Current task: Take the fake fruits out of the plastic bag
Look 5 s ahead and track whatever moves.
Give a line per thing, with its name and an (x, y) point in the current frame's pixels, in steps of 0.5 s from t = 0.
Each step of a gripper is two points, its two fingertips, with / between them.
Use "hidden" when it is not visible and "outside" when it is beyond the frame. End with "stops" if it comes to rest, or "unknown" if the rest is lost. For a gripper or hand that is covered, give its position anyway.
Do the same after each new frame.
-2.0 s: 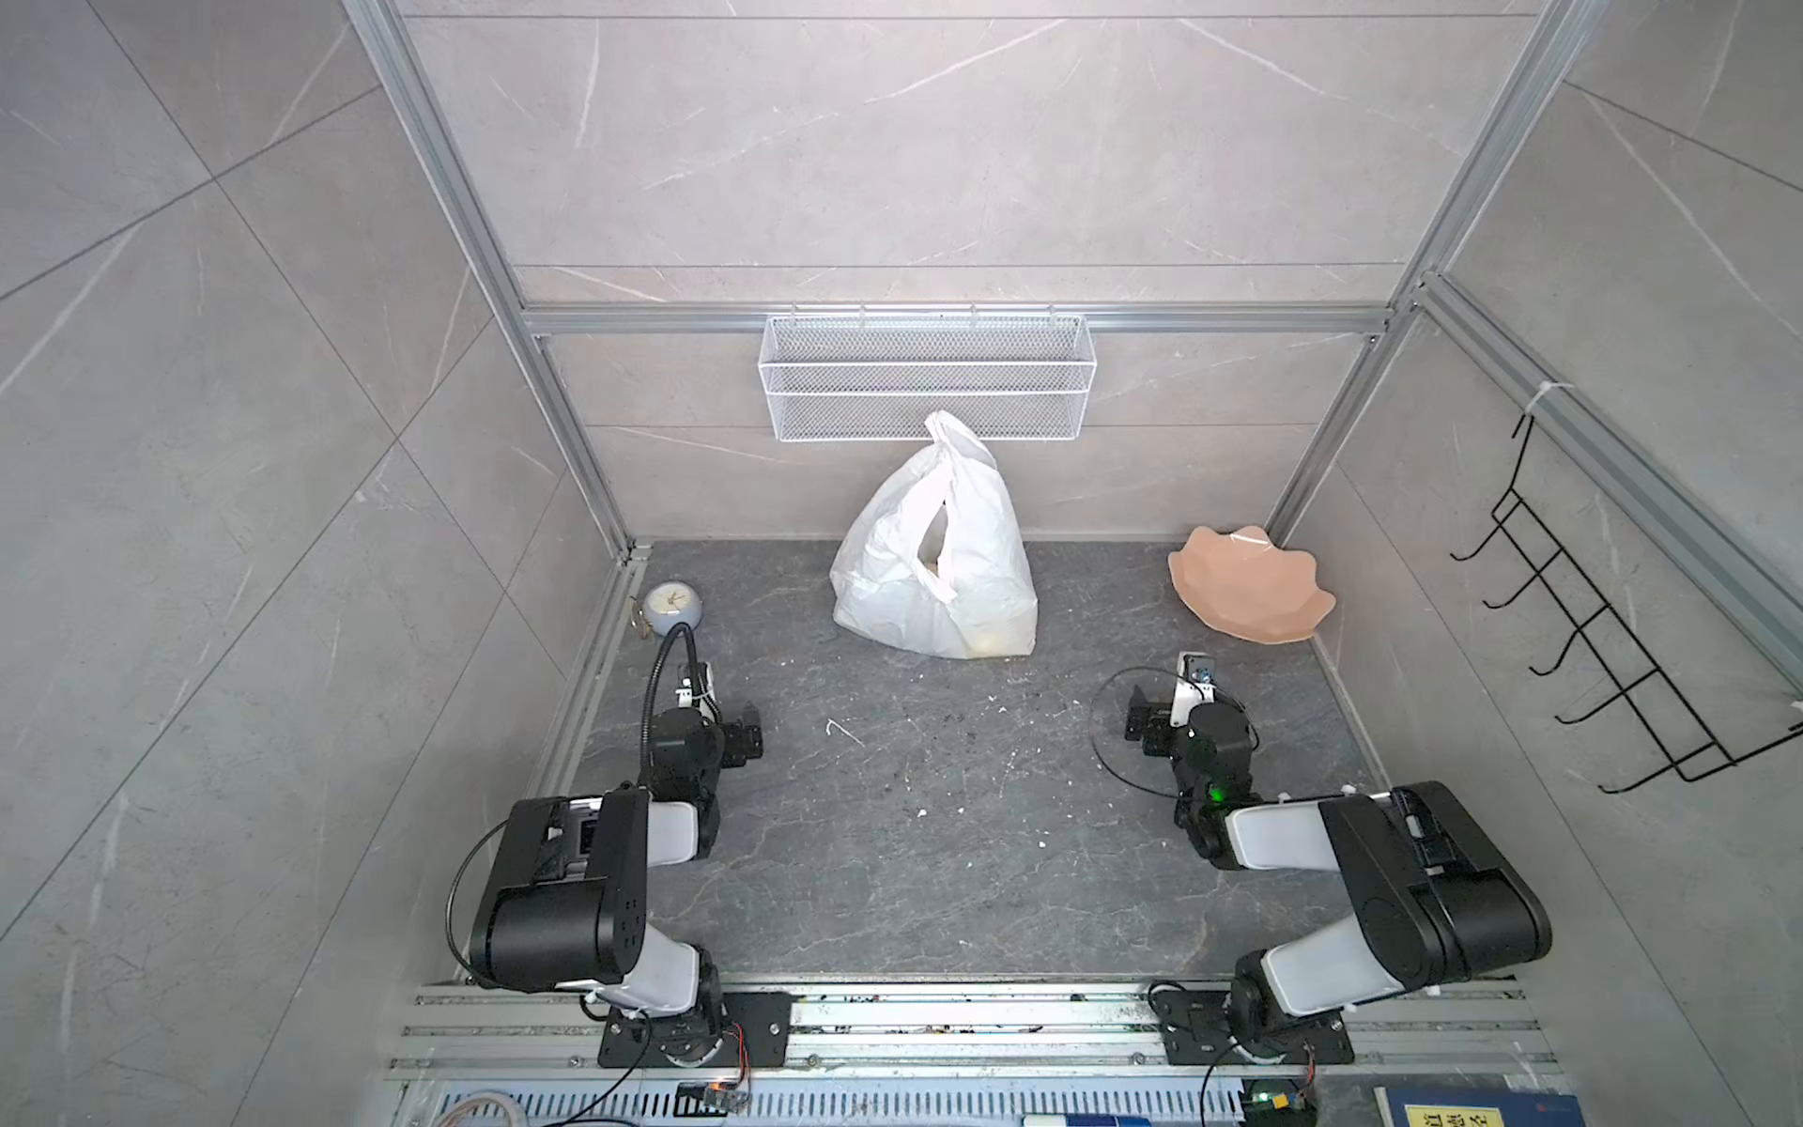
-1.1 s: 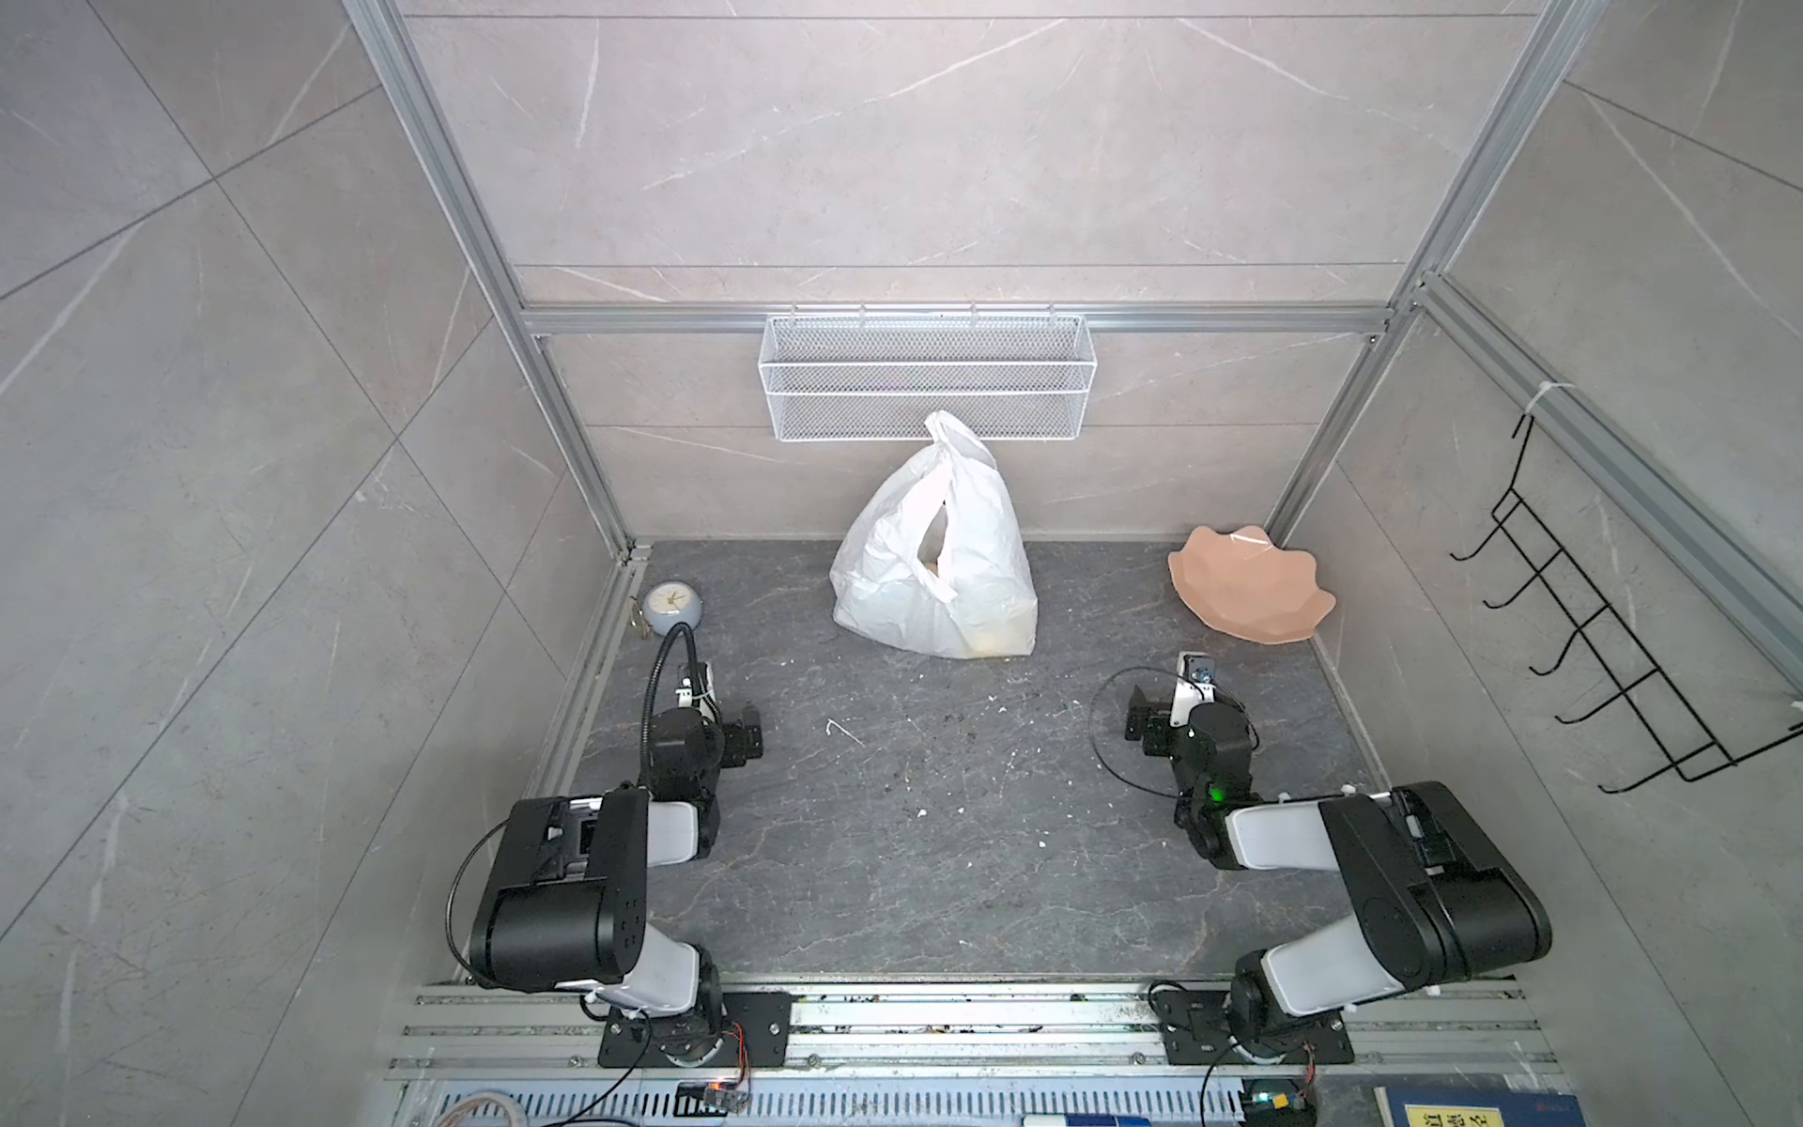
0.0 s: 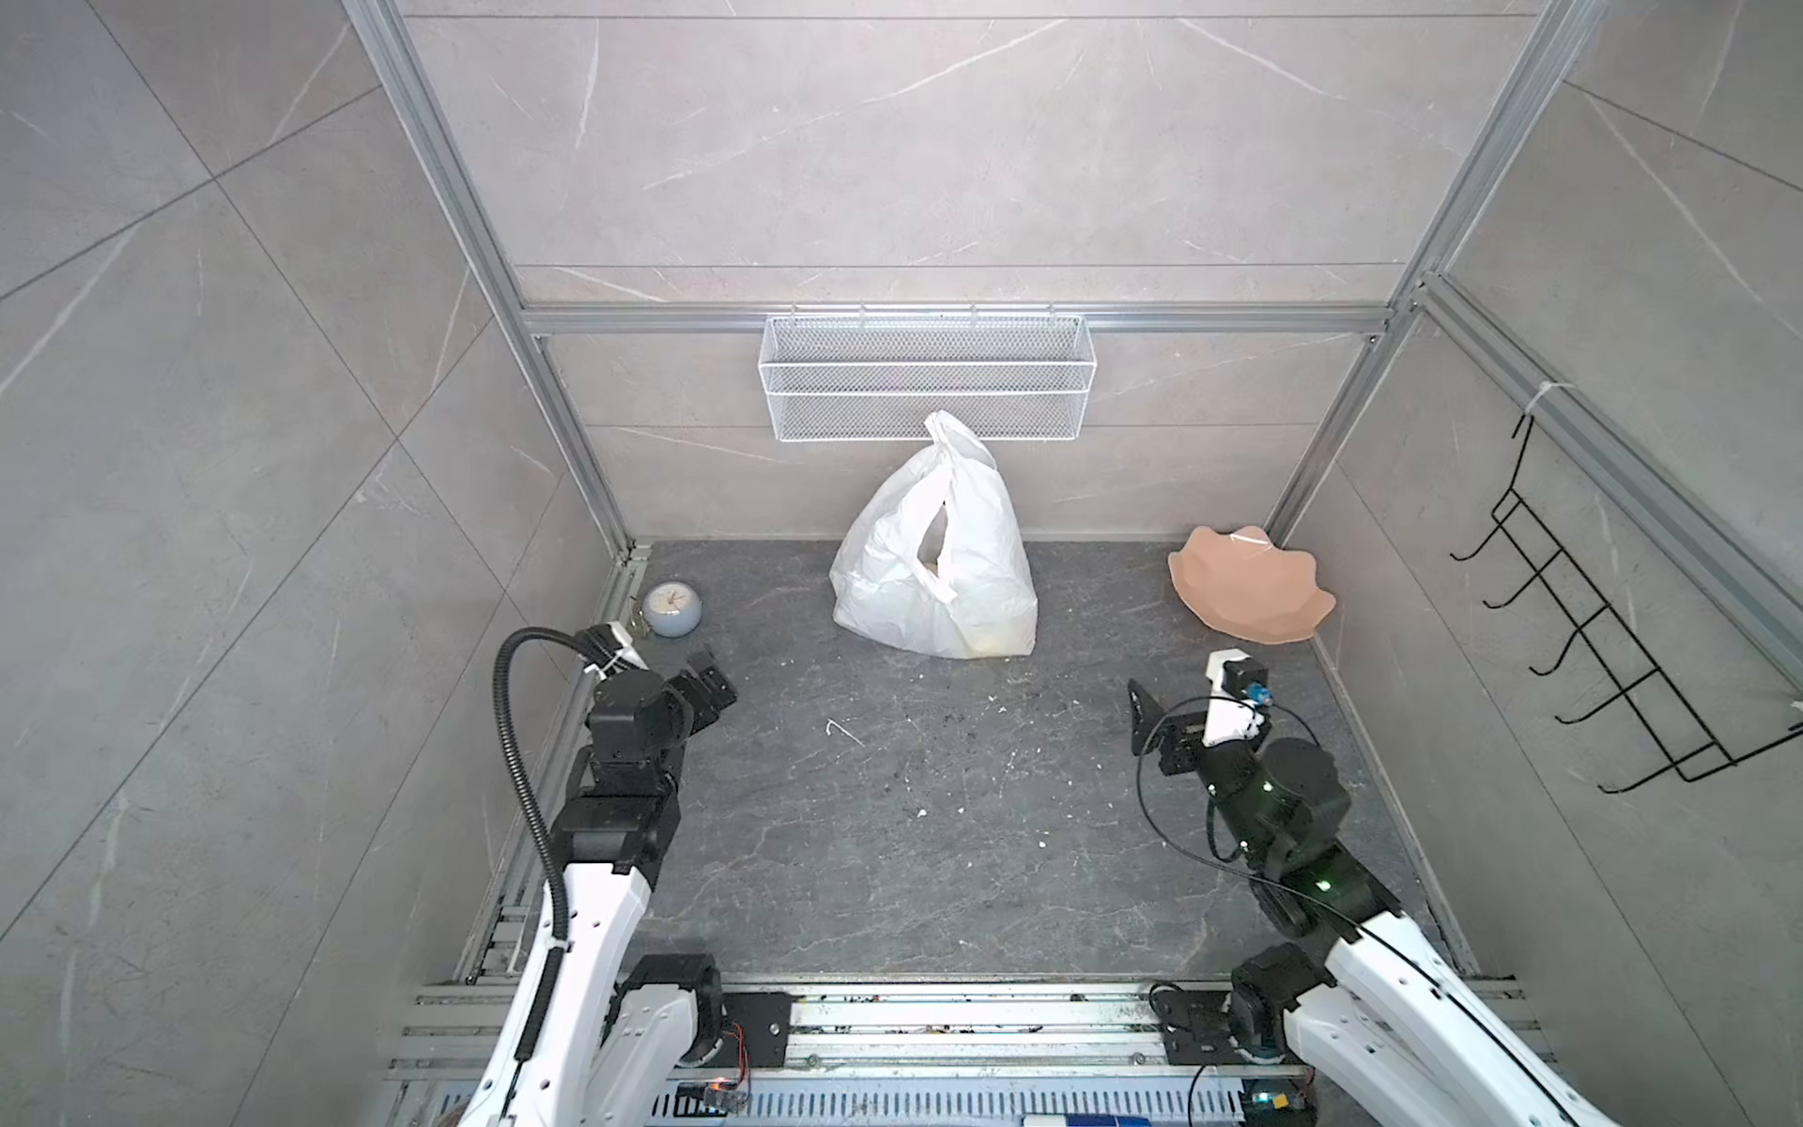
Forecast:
white plastic bag: (935, 558) (935, 558) (935, 558) (942, 549) (938, 550) (922, 557) (842, 676) (825, 702) (842, 670) (860, 701) (863, 700)
left gripper: (704, 656)/(732, 690) (775, 640)/(800, 679) (941, 522)/(946, 571) (1002, 494)/(997, 538) (972, 515)/(972, 528) (916, 534)/(916, 545) (844, 609)/(845, 620) (833, 642)/(835, 654) (876, 631)/(876, 642) (907, 673)/(910, 686) (879, 673)/(882, 691)
right gripper: (1135, 727)/(1135, 682) (1211, 769)/(1217, 718) (1197, 793)/(1194, 737) (1192, 818)/(1184, 759) (1182, 823)/(1172, 767) (1159, 817)/(1146, 769) (1087, 815)/(1065, 773) (1037, 831)/(1012, 788) (1025, 819)/(1003, 774) (983, 802)/(966, 758) (913, 764)/(903, 723)

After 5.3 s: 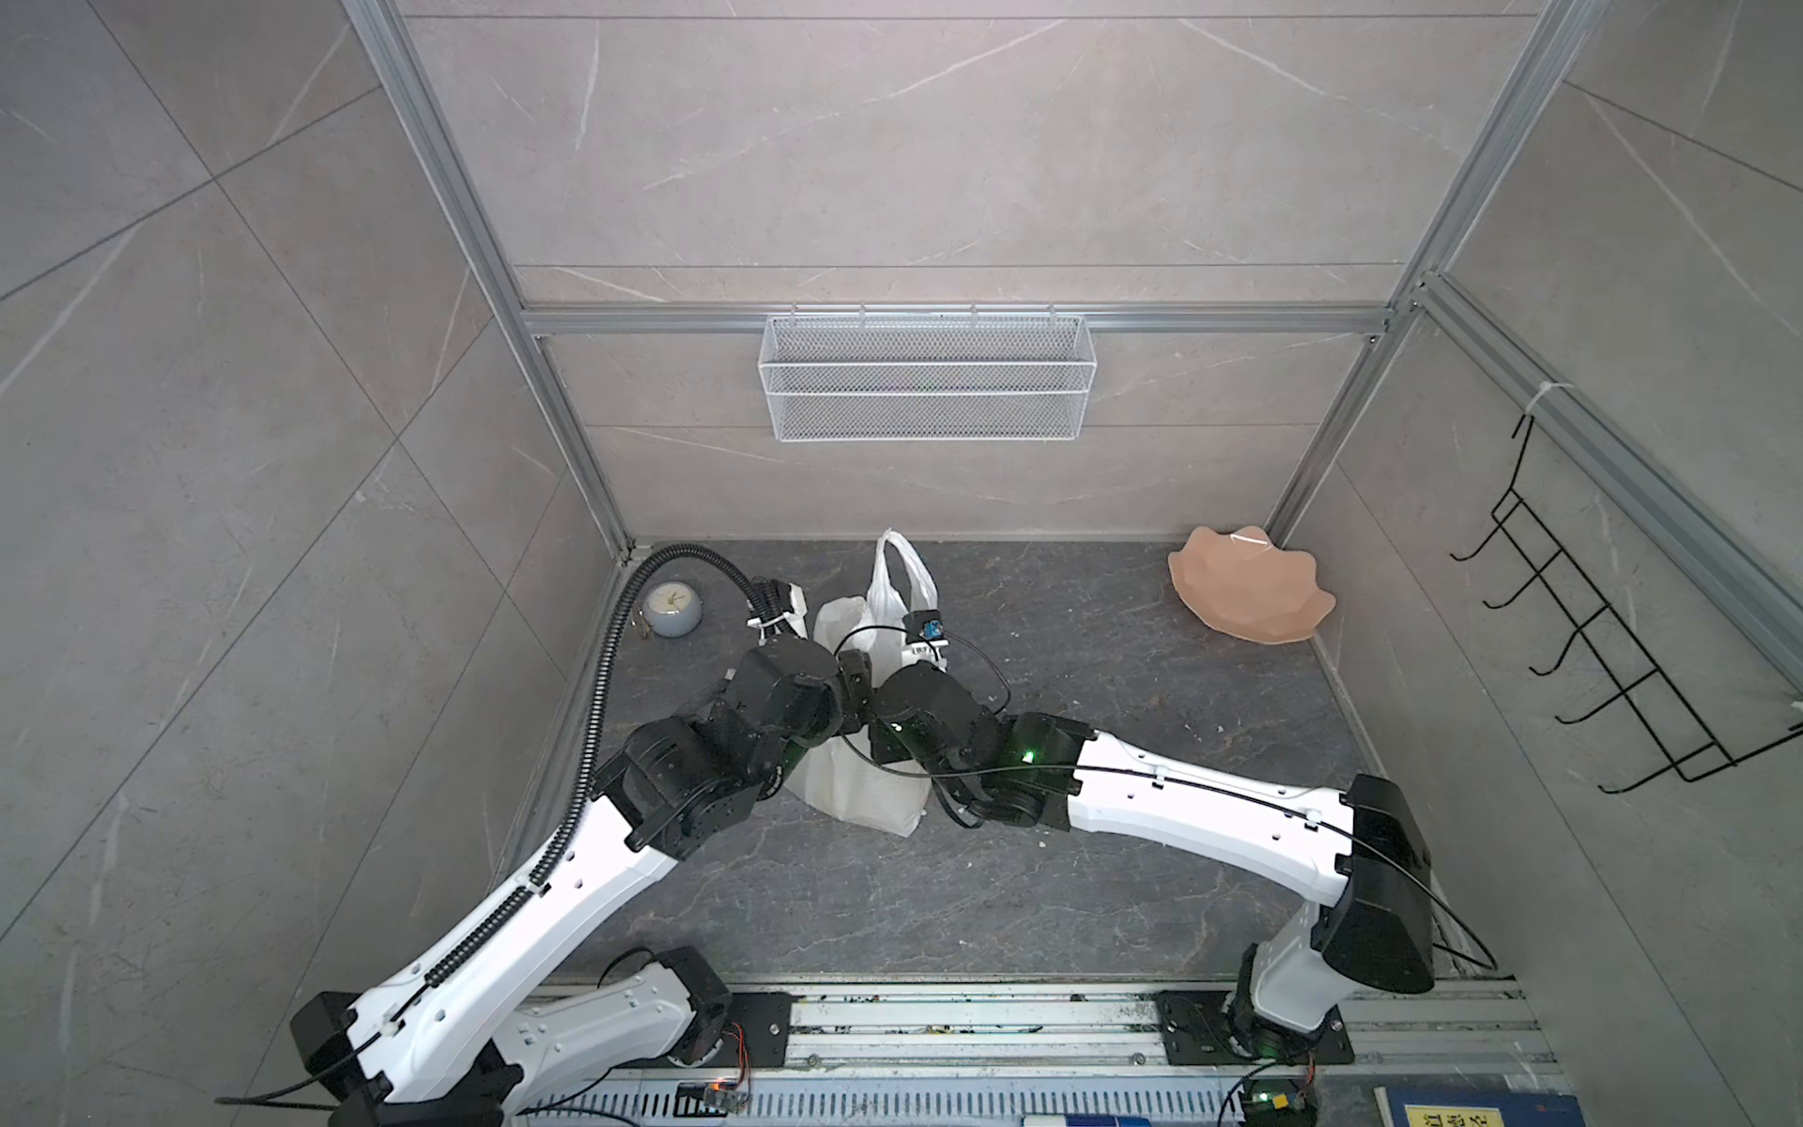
white plastic bag: (865, 699) (868, 706) (865, 707) (865, 715) (862, 730) (856, 738) (850, 749) (846, 755) (843, 753) (833, 743) (829, 735)
yellow fake banana: hidden hidden hidden hidden (848, 706) (852, 733) (854, 752) (854, 758) (852, 754) (851, 739) (851, 735)
bumpy green fake fruit: hidden hidden hidden (871, 684) (868, 697) (868, 716) hidden hidden hidden (865, 724) hidden
left gripper: (862, 673)/(865, 693) (878, 678)/(881, 696) (840, 674)/(844, 688) (791, 685)/(796, 696) (758, 719)/(765, 731) (808, 723)/(826, 756) (823, 743)/(834, 771) (808, 774)/(812, 788) (809, 784)/(814, 795) (807, 749)/(812, 763) (796, 749)/(804, 761)
right gripper: (870, 741)/(865, 702) (906, 753)/(903, 739) (918, 764)/(915, 750) (923, 786)/(920, 772) (919, 830)/(916, 816) (888, 855)/(886, 841) (891, 870)/(889, 856) (915, 894)/(902, 859) (882, 821)/(868, 781) (890, 853)/(886, 834) (883, 866)/(880, 852)

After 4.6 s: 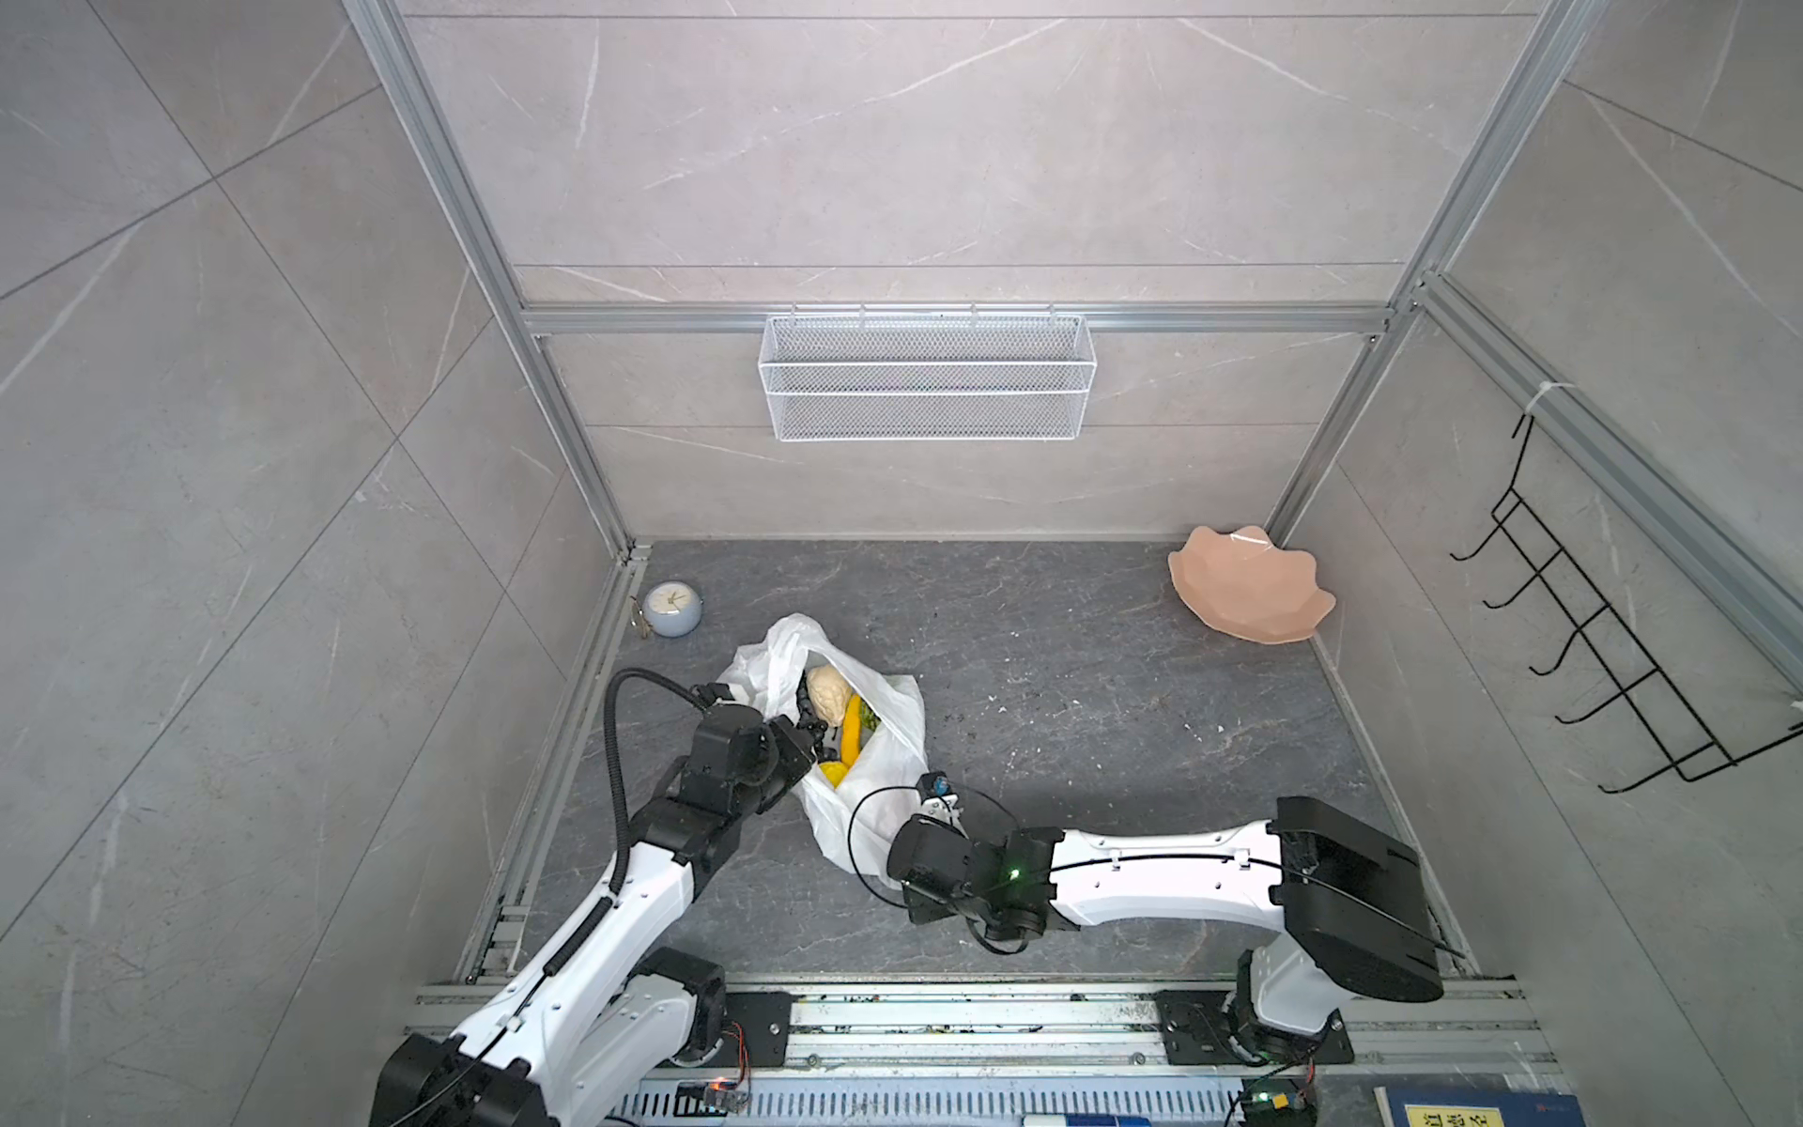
yellow fake lemon: (834, 775) (827, 772) (816, 772) (812, 772) (800, 769) (800, 755) hidden hidden hidden hidden (911, 804)
left gripper: (806, 741)/(811, 755) (794, 750)/(802, 762) (807, 775)/(823, 793) (807, 796)/(817, 809) (794, 806)/(800, 817) (786, 789)/(792, 800) (763, 656)/(769, 671) (793, 675)/(797, 689) (819, 696)/(822, 710) (832, 724)/(835, 738) (833, 750)/(837, 763)
right gripper: (896, 868)/(893, 854) (879, 865)/(877, 851) (849, 892)/(846, 878) (840, 903)/(835, 889) (865, 803)/(851, 755) (839, 718)/(825, 685) (885, 837)/(882, 820) (880, 779)/(876, 757) (880, 736)/(875, 711) (902, 753)/(897, 732) (904, 766)/(898, 746)

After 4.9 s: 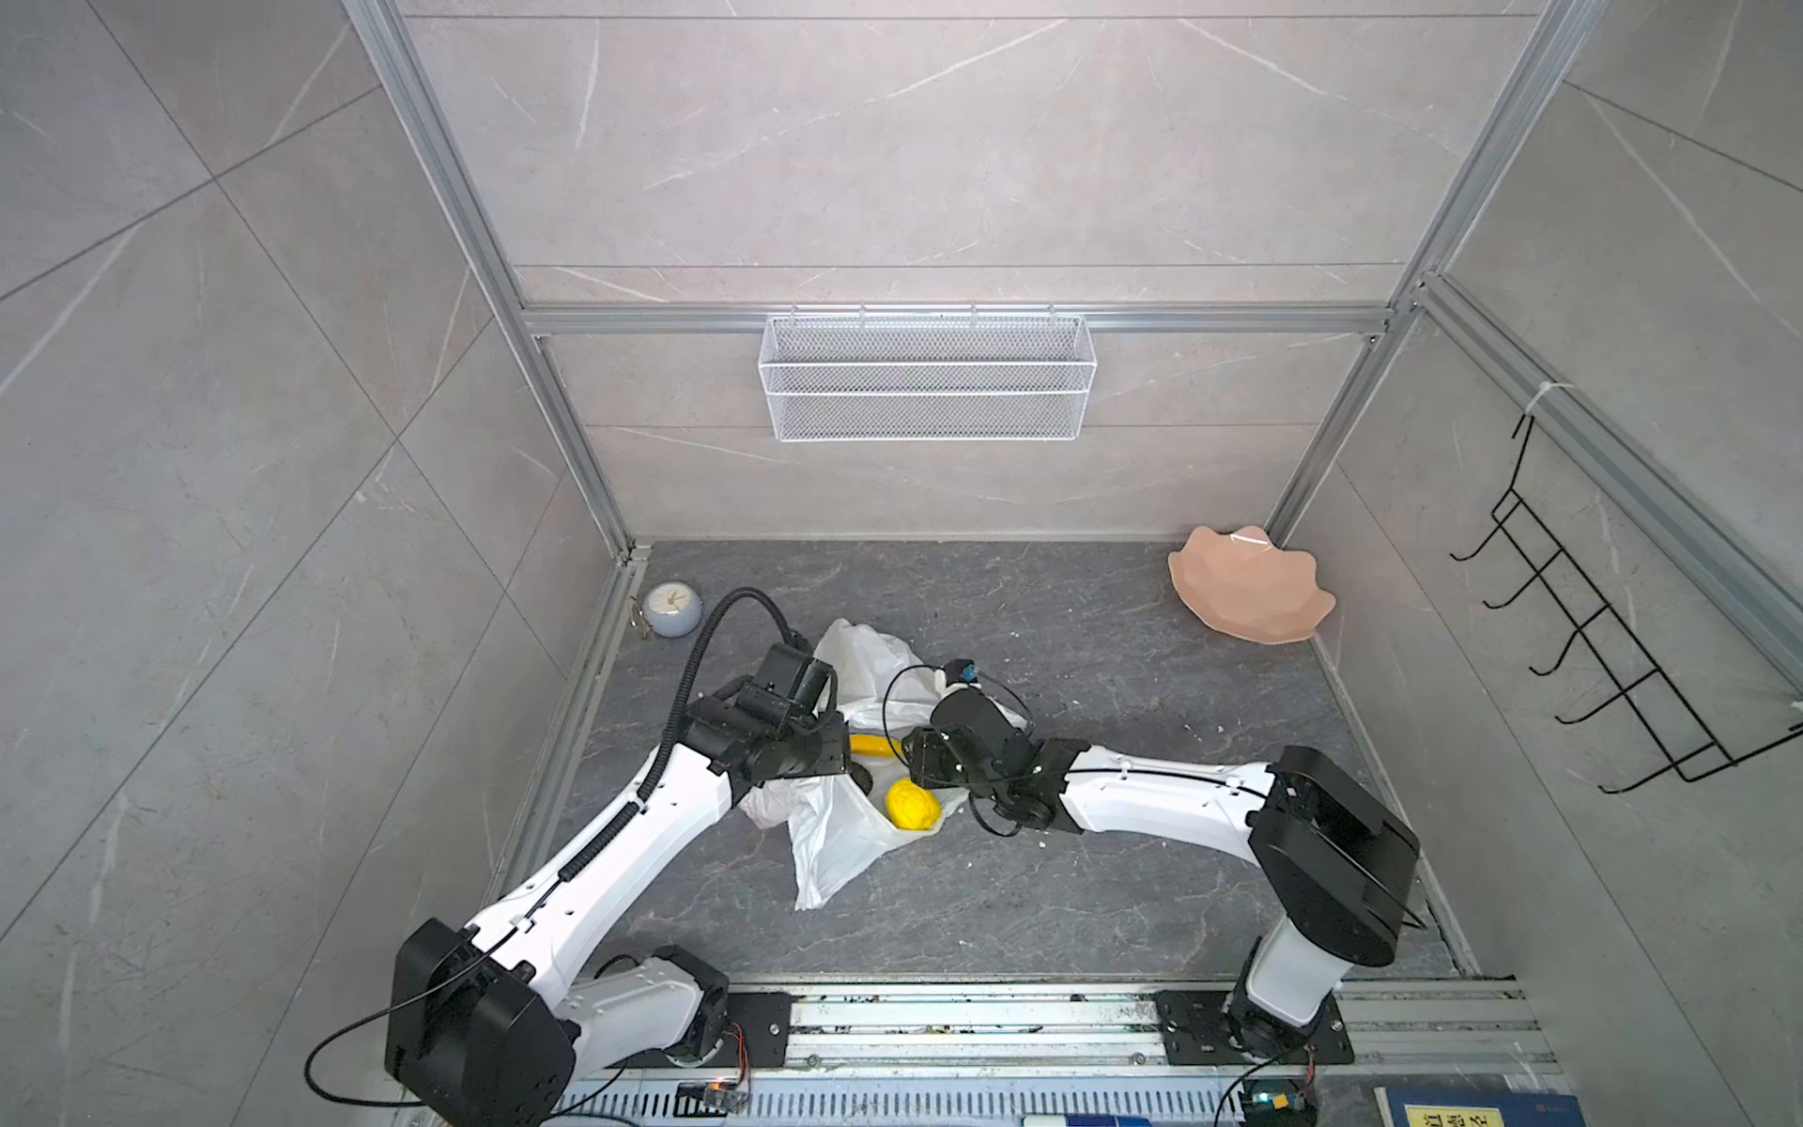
yellow fake banana: (873, 747) (856, 758) (838, 768) (833, 760) (852, 754) (868, 752) (862, 750) (870, 744) (852, 762) (851, 761) (871, 749)
left gripper: (839, 741)/(842, 755) (816, 774)/(821, 786) (793, 806)/(799, 818) (778, 787)/(783, 798) (796, 772)/(801, 783) (810, 775)/(813, 786) (808, 767)/(814, 778) (811, 748)/(817, 759) (790, 797)/(796, 808) (789, 800)/(794, 811) (818, 777)/(822, 788)
right gripper: (910, 764)/(904, 744) (887, 774)/(880, 751) (864, 785)/(855, 757) (872, 797)/(863, 770) (887, 796)/(880, 773) (902, 792)/(896, 772) (901, 792)/(896, 772) (904, 794)/(898, 775) (907, 792)/(901, 772) (899, 781)/(894, 759) (925, 748)/(919, 723)

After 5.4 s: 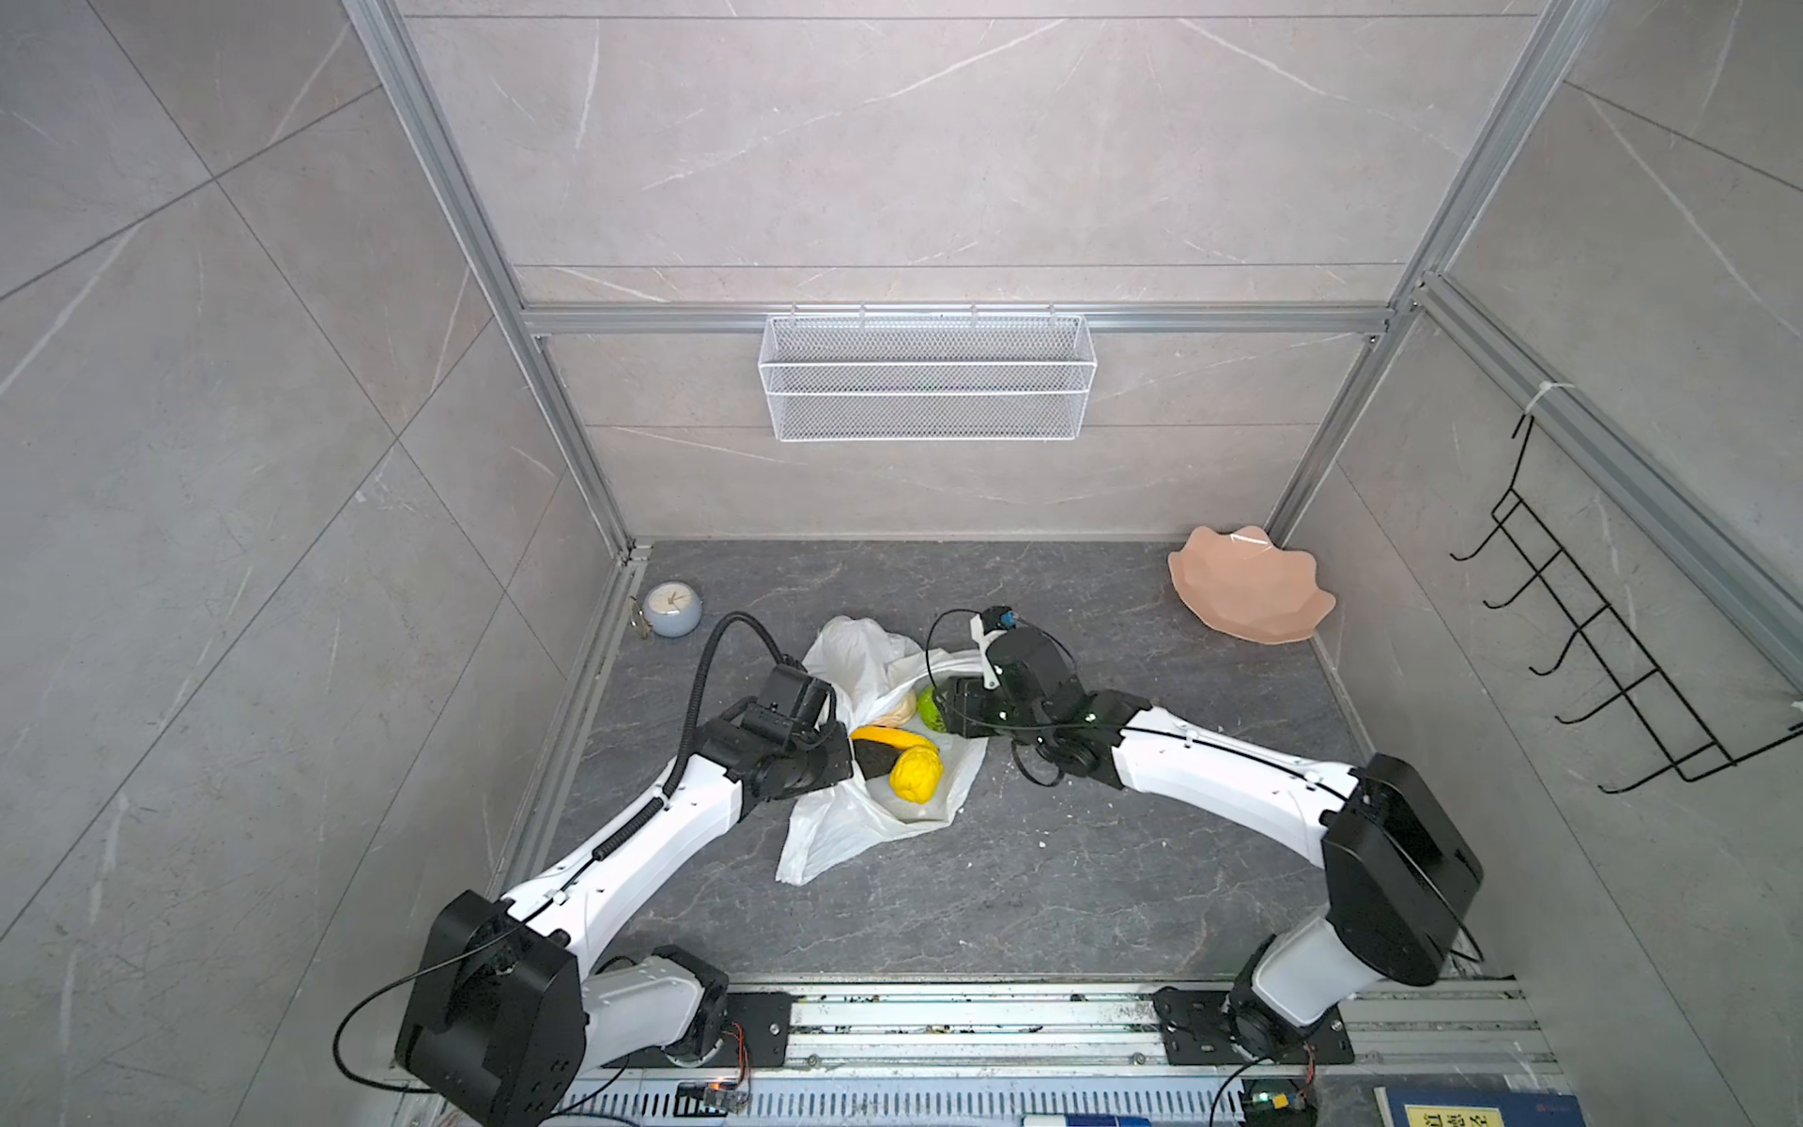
white plastic bag: (885, 738) (904, 728) (918, 724) (917, 727) (916, 729) (916, 730) (913, 733) (907, 735) stops
pink scalloped bowl: (1251, 586) (1251, 586) (1251, 586) (1250, 585) (1248, 583) (1245, 580) (1220, 589) (1149, 662) (1121, 733) (1098, 789) (1093, 789)
left gripper: (845, 755)/(848, 766) (869, 741)/(872, 752) (876, 735)/(879, 747) (874, 742)/(876, 753) stops
right gripper: (949, 718)/(944, 690) (1042, 721)/(1036, 684) (1169, 654)/(1180, 617) (1191, 643)/(1200, 613) (1213, 633)/(1219, 609) (1220, 628)/(1223, 611) (1223, 625)/(1225, 611) (1183, 713)/(1186, 699) (1169, 791)/(1172, 777) (1161, 857)/(1158, 838) (1159, 864)/(1136, 828)

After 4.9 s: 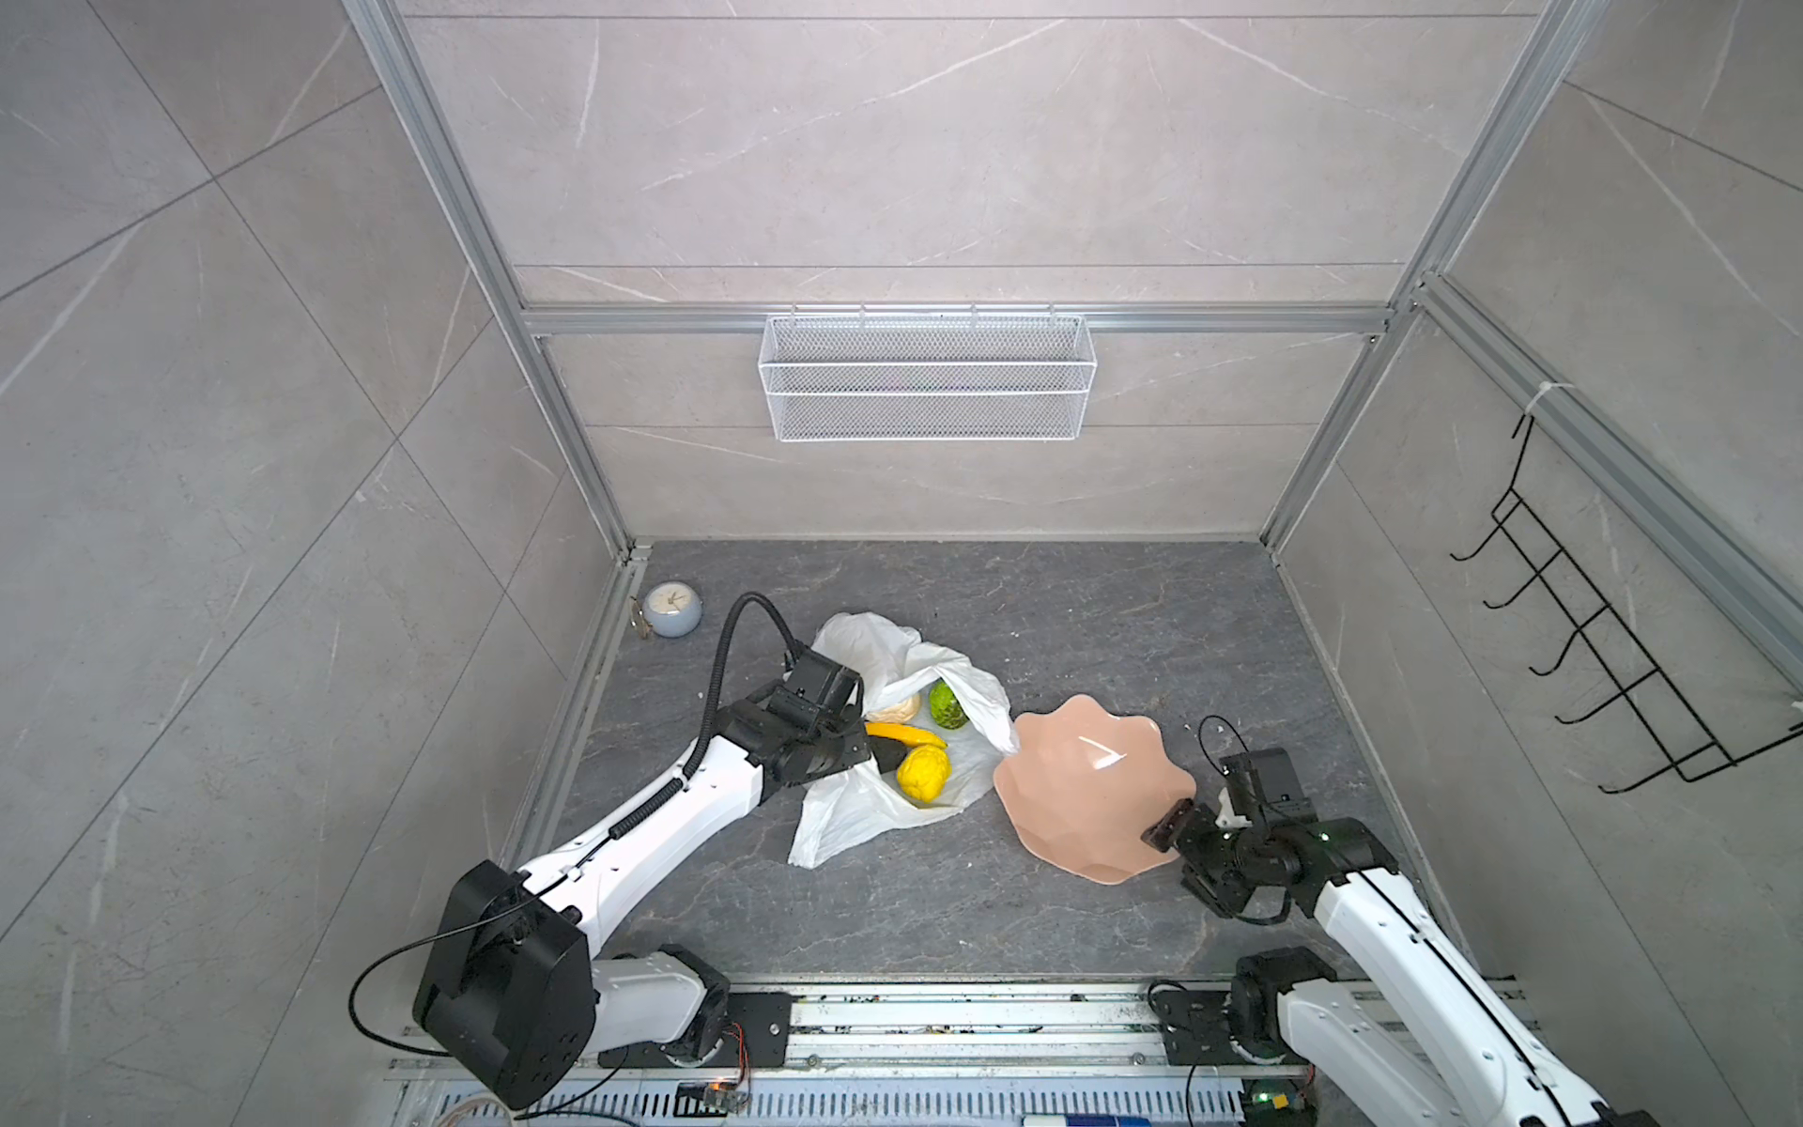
yellow fake lemon: (924, 772) (924, 772) (924, 772) (924, 773) (924, 775) (947, 784) (975, 795) (1110, 755) (1105, 769) hidden hidden
left gripper: (862, 741)/(865, 752) (862, 767)/(865, 778) stops
right gripper: (1175, 868)/(1149, 831) (1095, 847)/(1081, 815) (939, 812)/(937, 773) (918, 797)/(921, 757) (911, 786)/(914, 753) (932, 797)/(934, 762) (961, 814)/(961, 775) (1087, 775)/(1096, 735) (1083, 777)/(1119, 773) (1043, 791)/(1072, 780) (995, 807)/(1006, 779)

